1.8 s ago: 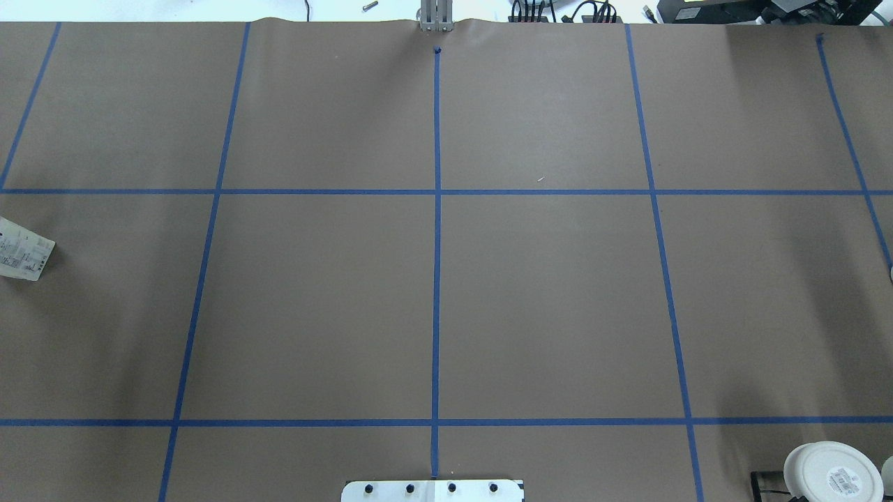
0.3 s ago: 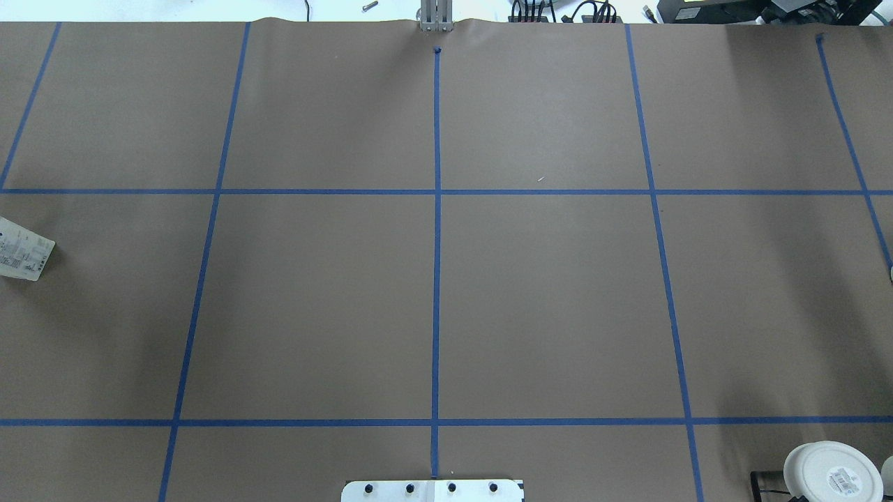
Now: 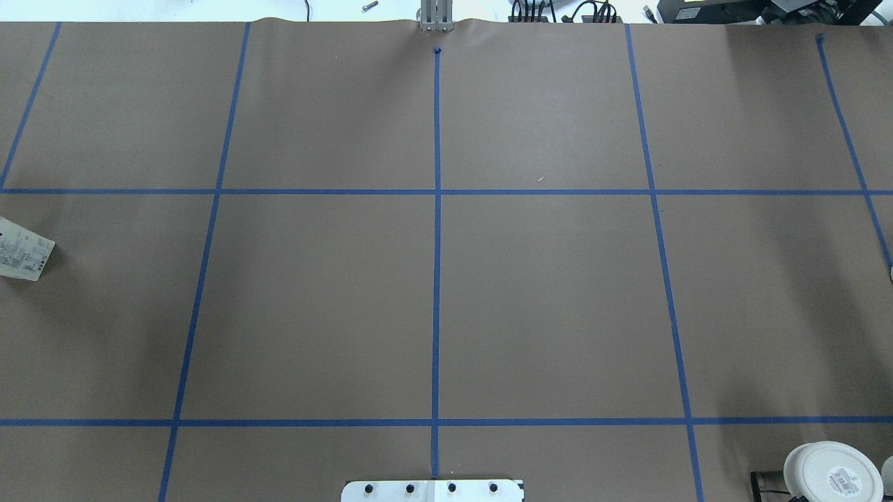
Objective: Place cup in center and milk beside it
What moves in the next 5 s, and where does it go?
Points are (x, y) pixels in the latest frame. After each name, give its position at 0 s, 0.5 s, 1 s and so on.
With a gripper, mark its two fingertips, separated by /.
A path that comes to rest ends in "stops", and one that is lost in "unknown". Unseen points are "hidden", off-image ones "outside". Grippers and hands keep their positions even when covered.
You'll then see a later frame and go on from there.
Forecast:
white mug: (892, 275) (892, 275) (892, 275) (892, 275) hidden (887, 247) (865, 176) (734, 159) (592, 202) (461, 243) (446, 261)
robot's right gripper: outside outside outside outside outside outside (864, 174)/(867, 173) (691, 149)/(693, 149) (521, 202)/(523, 202) (429, 251)/(432, 252) (412, 273)/(415, 273)

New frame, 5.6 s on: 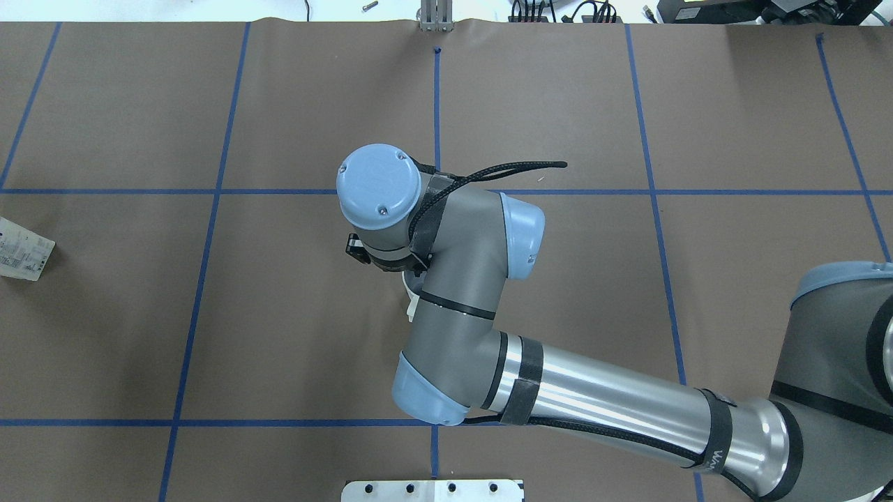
robot's right gripper: (392, 267)/(414, 271) (387, 187)/(450, 200) (564, 114)/(626, 113) (816, 132)/(875, 115) outside outside stops

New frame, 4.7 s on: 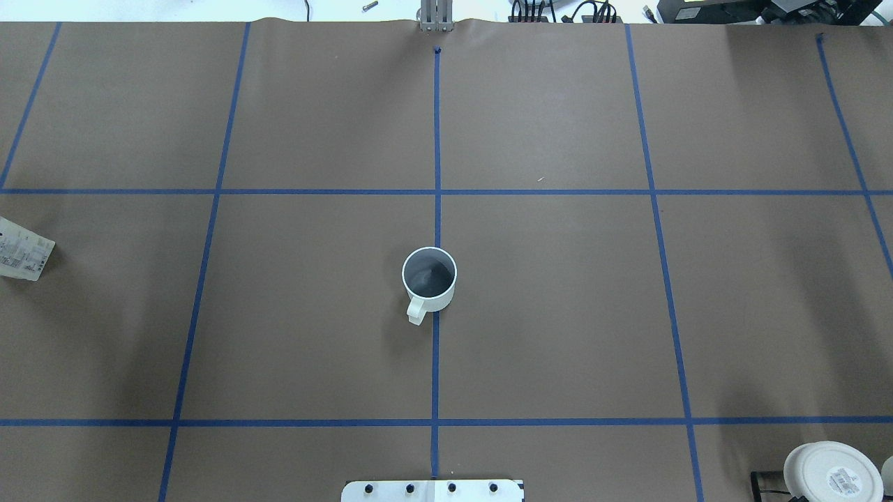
blue and white milk carton: (21, 250) (21, 250) (57, 239) (97, 226) (138, 214) (291, 247) (356, 269) (365, 273) stops
robot's left gripper: outside outside outside outside/(8, 191) (118, 203)/(147, 203) (273, 237)/(305, 235) (341, 259)/(373, 256) (345, 259)/(377, 256) (324, 250)/(387, 244) (278, 211)/(343, 210) (103, 157)/(164, 177)

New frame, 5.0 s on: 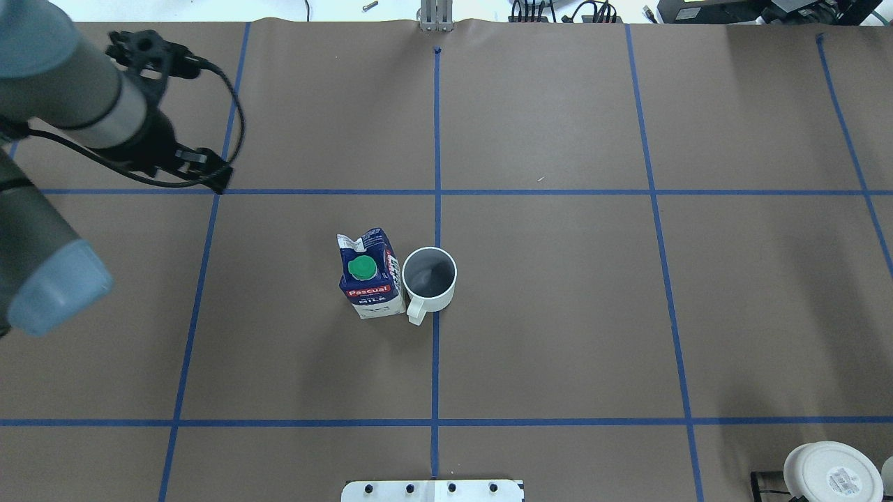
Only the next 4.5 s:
robot's left gripper: (97, 155)/(158, 176) outside outside outside outside stops

